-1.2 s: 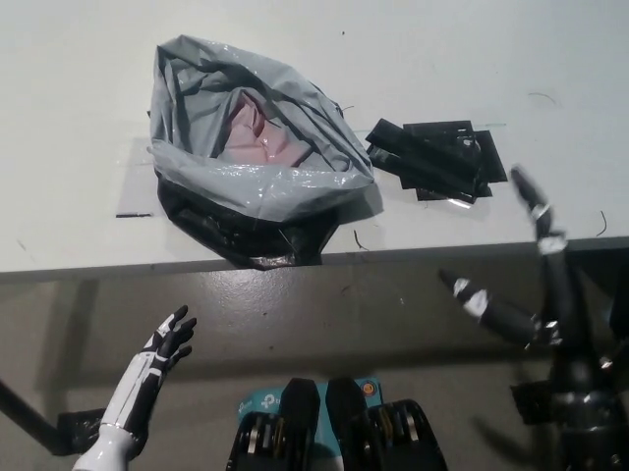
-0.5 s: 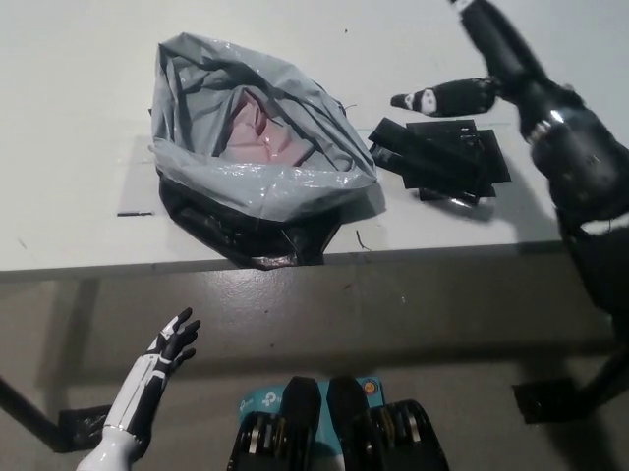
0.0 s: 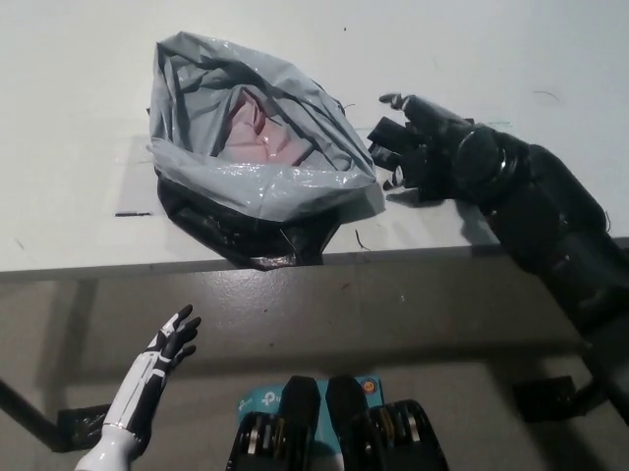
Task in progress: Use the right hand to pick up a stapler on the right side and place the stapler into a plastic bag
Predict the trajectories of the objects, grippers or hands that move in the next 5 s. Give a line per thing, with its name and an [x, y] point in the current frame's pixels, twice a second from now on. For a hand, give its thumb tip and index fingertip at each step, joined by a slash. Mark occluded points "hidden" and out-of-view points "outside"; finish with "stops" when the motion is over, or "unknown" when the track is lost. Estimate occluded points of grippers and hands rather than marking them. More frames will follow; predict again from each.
black stapler: [426, 160] [426, 160] [424, 149] [420, 117] [390, 60] [310, 29] [252, 84] [248, 125] [242, 136] stops
right robot hand: [384, 186]/[380, 98] [416, 191]/[423, 120] [421, 167]/[443, 131] [421, 134]/[442, 110] [392, 71]/[413, 56] [312, 34]/[335, 20] [259, 98]/[277, 70] [250, 124]/[268, 75] [232, 87]/[258, 17] [258, 32]/[298, 7] [407, 190]/[432, 68]

